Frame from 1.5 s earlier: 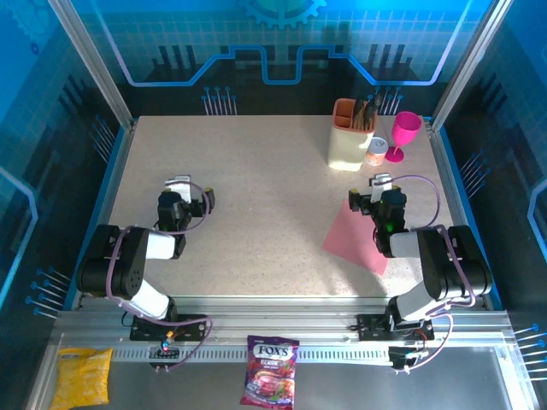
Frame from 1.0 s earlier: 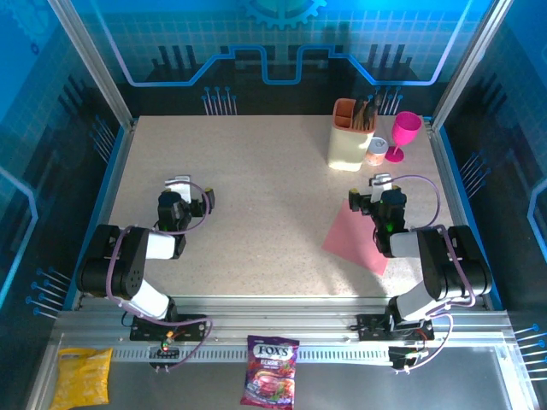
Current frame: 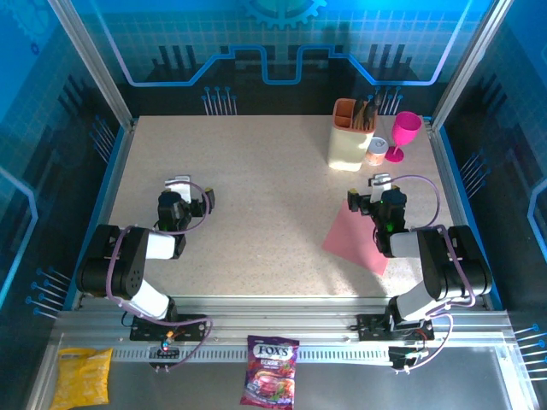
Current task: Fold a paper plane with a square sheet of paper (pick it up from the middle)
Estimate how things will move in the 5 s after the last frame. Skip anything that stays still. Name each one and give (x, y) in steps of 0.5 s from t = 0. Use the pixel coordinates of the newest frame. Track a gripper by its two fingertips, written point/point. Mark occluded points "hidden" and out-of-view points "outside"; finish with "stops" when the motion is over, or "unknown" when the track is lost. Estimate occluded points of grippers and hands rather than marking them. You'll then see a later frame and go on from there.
pink square sheet of paper: (362, 236) (362, 236) (362, 236) (355, 234) (335, 231) (316, 227) (295, 228) (287, 229) stops
robot's left gripper: (178, 190)/(207, 189) (179, 163)/(210, 160) (302, 196)/(331, 210) (322, 218)/(347, 235) (314, 218)/(338, 234) (277, 218)/(303, 231) (243, 225)/(271, 235) (264, 215)/(293, 222) (272, 221)/(301, 224) (271, 227)/(299, 229) (271, 230)/(297, 233)
robot's right gripper: (355, 190)/(383, 187) (373, 158)/(403, 164) (387, 181)/(412, 198) (399, 187)/(420, 209) (388, 188)/(407, 208) (374, 190)/(392, 208) (326, 226)/(351, 234) (342, 221)/(368, 231) (343, 232)/(369, 241) (341, 233)/(366, 243) (340, 234)/(365, 244)

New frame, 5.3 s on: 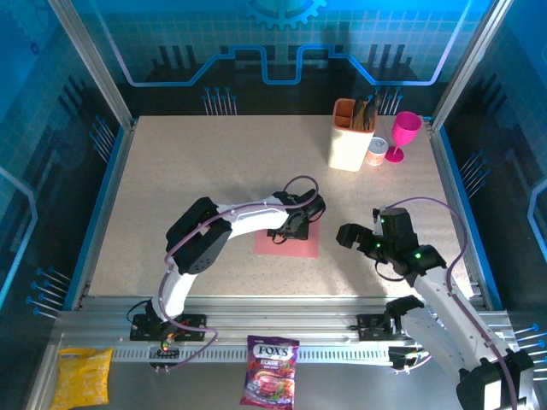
pink square sheet of paper: (287, 229) (285, 229) (283, 229) (283, 229) (285, 231) (292, 236) (297, 240) (291, 237) (288, 237) (285, 236) (283, 236)
robot's left gripper: (276, 231)/(296, 233) (269, 228)/(293, 232) (272, 221)/(298, 224) (270, 225)/(295, 228) (271, 226)/(291, 228) (288, 219)/(298, 221) (290, 242)/(300, 241) (276, 235)/(290, 232) (267, 232)/(286, 232) (261, 229)/(281, 229) (255, 231)/(275, 231)
robot's right gripper: (341, 234)/(365, 244) (341, 233)/(365, 244) (341, 233)/(365, 244) (343, 233)/(367, 244) (343, 233)/(367, 244) (344, 233)/(368, 244) (341, 235)/(365, 245) (326, 236)/(348, 243) (320, 234)/(339, 239) (315, 233)/(331, 237) (307, 232)/(316, 234)

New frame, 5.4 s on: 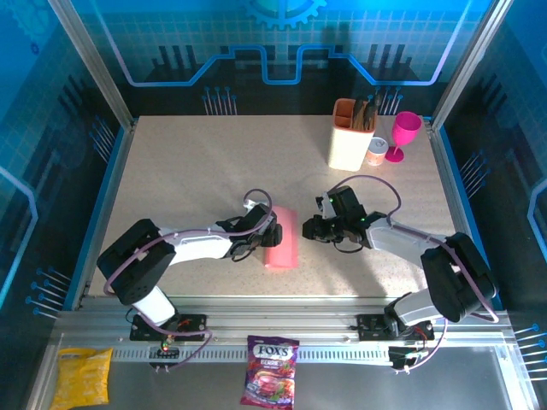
robot's left gripper: (255, 231)/(275, 231) (257, 231)/(277, 232) (260, 231)/(280, 231) (261, 231)/(281, 230) (260, 232)/(280, 232) (260, 232)/(280, 232) (260, 232)/(280, 232) (260, 232)/(280, 232) (260, 230)/(282, 230) (276, 228)/(282, 228) (274, 229)/(277, 229)
robot's right gripper: (302, 233)/(305, 233) (303, 232)/(304, 232) (302, 232)/(302, 232) (297, 233)/(297, 233) (293, 237)/(294, 237) (302, 227)/(303, 227) (304, 227)/(304, 227) (292, 239)/(292, 239) stops

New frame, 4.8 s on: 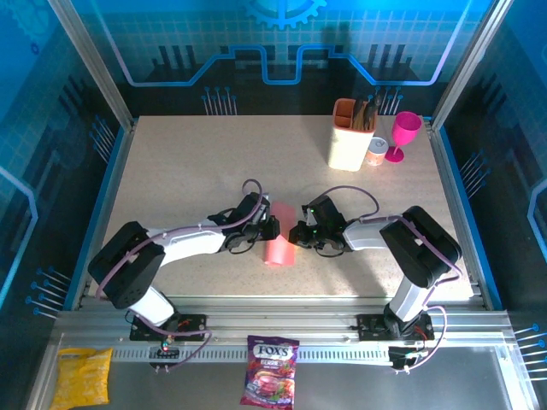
robot's left gripper: (274, 228)/(277, 228) (270, 233)/(272, 233) (270, 224)/(273, 224) (270, 213)/(271, 213) (266, 216)/(268, 216) (272, 245)/(274, 245) (267, 255)/(269, 255) (273, 205)/(275, 205) (273, 213)/(274, 213) (270, 222)/(270, 222) (270, 221)/(270, 221)
robot's right gripper: (289, 239)/(290, 240) (289, 239)/(290, 240) (289, 240)/(290, 240) (289, 239)/(290, 240) (289, 240)/(290, 240) (289, 240)/(290, 240) (289, 240)/(289, 240) (289, 240)/(289, 240) (288, 240)/(289, 240) (288, 240)/(289, 240) (272, 231)/(272, 231)

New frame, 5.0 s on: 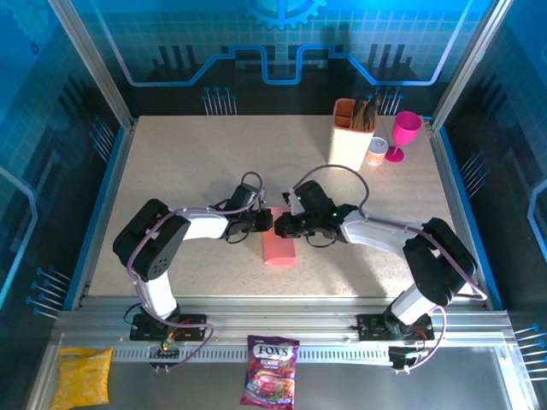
robot's left gripper: (270, 221)/(270, 221) (270, 221)/(270, 221) (268, 220)/(268, 220) (269, 221)/(269, 221) (269, 221)/(269, 221) (269, 221)/(270, 221) (269, 221)/(270, 221) (267, 215)/(267, 215) (261, 197)/(261, 197) (270, 209)/(270, 209) (264, 213)/(264, 213)
robot's right gripper: (275, 230)/(275, 230) (258, 247)/(259, 247) (260, 248)/(260, 248) (262, 253)/(263, 253) (275, 272)/(275, 272) (266, 249)/(266, 249) (266, 256)/(267, 256) stops

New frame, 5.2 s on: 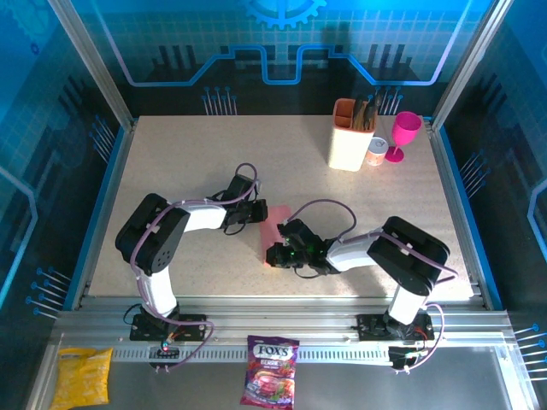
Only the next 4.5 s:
pink square sheet of paper: (277, 235) (277, 235) (277, 235) (279, 236) (281, 236) (284, 240) (288, 250) stops
robot's left gripper: (264, 213)/(264, 213) (264, 212)/(265, 212) (265, 212)/(265, 212) (267, 214)/(267, 214) (268, 215)/(269, 215) (275, 221)/(275, 221) (276, 227)/(276, 227) (274, 218)/(284, 218) (281, 238)/(291, 239) (277, 227)/(278, 227)
robot's right gripper: (267, 257)/(267, 257) (263, 234)/(264, 234) (262, 241)/(262, 241) (264, 252)/(264, 252) (271, 272)/(272, 272) (302, 235)/(303, 235) (289, 254)/(289, 254) (311, 232)/(316, 233) (304, 264)/(314, 265) (292, 264)/(293, 264)

